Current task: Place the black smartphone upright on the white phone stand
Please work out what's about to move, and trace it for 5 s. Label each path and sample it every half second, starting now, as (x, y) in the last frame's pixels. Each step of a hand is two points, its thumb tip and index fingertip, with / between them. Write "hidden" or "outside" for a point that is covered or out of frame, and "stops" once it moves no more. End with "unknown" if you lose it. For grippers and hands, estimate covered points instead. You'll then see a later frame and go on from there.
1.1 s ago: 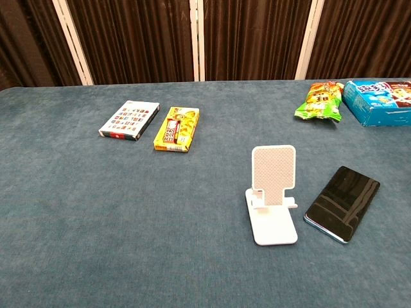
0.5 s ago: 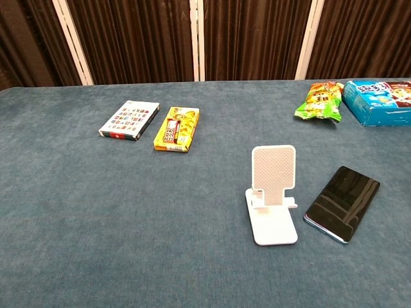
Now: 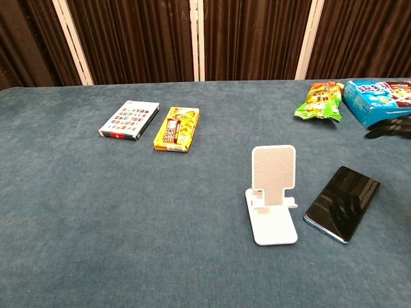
black smartphone: (342, 204) (342, 204) (342, 204) (342, 204) (348, 203) (364, 180) (349, 152) (310, 131) (286, 133) (274, 151) (274, 146)
white and black robot hand: (410, 189)/(365, 136) (385, 215)/(309, 166) (374, 225)/(296, 186) (372, 227)/(296, 192) (377, 219)/(316, 193) (391, 194)/(338, 172) (372, 173)/(319, 154) (328, 160)/(276, 149) (307, 164)/(256, 158) (297, 180)/(246, 181) (297, 174)/(245, 175)

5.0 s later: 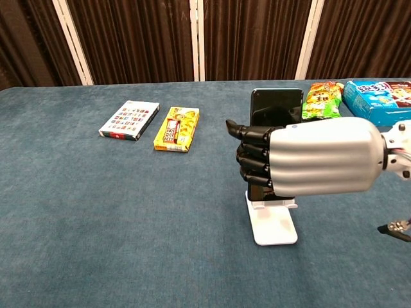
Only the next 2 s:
white and black robot hand: (297, 174)/(245, 175) (299, 180)/(243, 179) (310, 176)/(242, 169) (349, 138)/(275, 109) (397, 90)/(321, 33)

